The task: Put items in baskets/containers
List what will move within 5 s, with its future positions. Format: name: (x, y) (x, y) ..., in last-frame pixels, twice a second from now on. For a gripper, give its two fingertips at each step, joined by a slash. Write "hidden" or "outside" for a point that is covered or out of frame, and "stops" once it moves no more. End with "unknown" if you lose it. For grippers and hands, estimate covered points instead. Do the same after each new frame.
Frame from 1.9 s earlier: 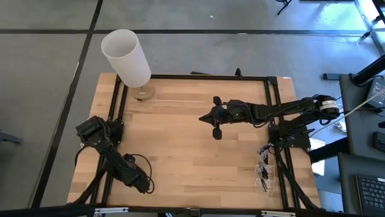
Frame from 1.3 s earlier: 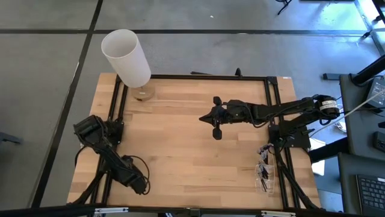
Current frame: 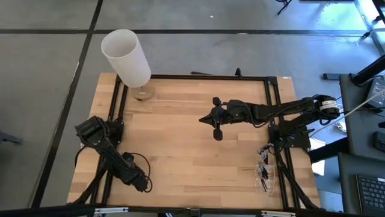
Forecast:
robot's left gripper: (112, 171)/(112, 171) (114, 173)/(114, 174) (120, 165)/(120, 165) (112, 174)/(112, 174) (113, 186)/(113, 186) (105, 189)/(105, 189) (113, 183)/(113, 183) (114, 166)/(114, 166) (112, 169)/(112, 169) (122, 176)/(122, 176) (119, 174)/(119, 174)

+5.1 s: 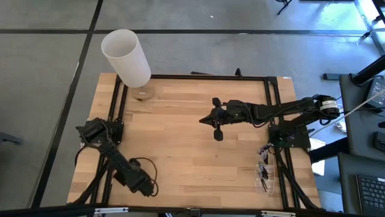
robot's left gripper: (116, 177)/(116, 177) (108, 180)/(108, 180) (109, 183)/(109, 183) (111, 179)/(111, 179) (110, 179)/(110, 179) (110, 180)/(110, 180) (112, 177)/(112, 177) (112, 174)/(112, 174) (111, 177)/(111, 177) (117, 176)/(117, 176) (118, 178)/(118, 178)

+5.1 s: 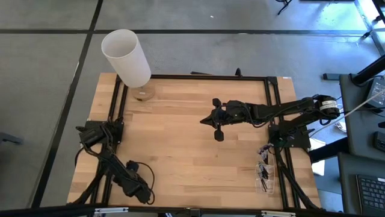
robot's left gripper: (116, 178)/(116, 178) (111, 179)/(114, 181) (109, 182)/(109, 182) (109, 185)/(109, 185) (112, 183)/(112, 183) (124, 174)/(124, 174) (146, 185)/(148, 187) (149, 186)/(152, 190) (158, 169)/(159, 170) (169, 143)/(169, 143) (178, 130)/(178, 130)
robot's right gripper: (200, 122)/(200, 122) (200, 122)/(200, 122) (200, 122)/(200, 122) (200, 122)/(200, 122) (200, 122)/(200, 122) (200, 122)/(200, 122) (201, 123)/(201, 122) (201, 123)/(201, 123) (202, 117)/(202, 117) (205, 126)/(205, 123) (204, 129)/(204, 125)

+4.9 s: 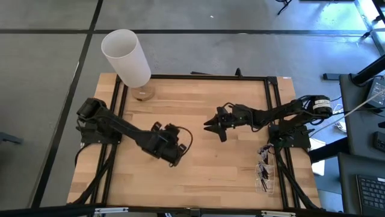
thin black makeup brush: hidden hidden (189, 133) (191, 134) (190, 136) (190, 137) (189, 137) (189, 134) (197, 132) (221, 134) (241, 141)
robot's left gripper: (176, 133)/(177, 133) (183, 138)/(184, 138) (191, 126)/(191, 126) (193, 128)/(193, 128) (194, 133)/(194, 134) (194, 130)/(194, 131) (194, 131)/(194, 131) (193, 128)/(193, 128) (192, 128)/(194, 131) (191, 130)/(194, 137) (192, 129)/(195, 136)
robot's right gripper: (204, 129)/(204, 125) (205, 132)/(204, 128) (203, 131)/(202, 126) (198, 135)/(197, 130) (192, 139)/(190, 135) (193, 140)/(191, 136) (192, 136)/(191, 132) (191, 131)/(191, 131) (192, 128)/(192, 127) (224, 129)/(224, 129) (249, 150)/(249, 150)

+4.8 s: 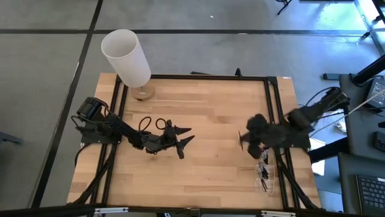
thin black makeup brush: (241, 141) hidden hidden hidden (265, 183) stops
robot's left gripper: (192, 129)/(194, 136) (193, 129)/(196, 135) (195, 130)/(197, 137) (194, 128)/(197, 134) (179, 120)/(183, 126) (175, 112)/(177, 119) (157, 109)/(160, 116) (152, 111)/(154, 118) (153, 114)/(154, 121) (154, 117)/(155, 124) (154, 121)/(155, 127)
robot's right gripper: (240, 138)/(240, 137) (261, 166)/(262, 165) (265, 177)/(266, 176) (259, 161)/(262, 156) (228, 146)/(229, 143) (220, 125)/(220, 124) (233, 125)/(233, 125) (244, 130)/(244, 130) (242, 129)/(242, 129) stops

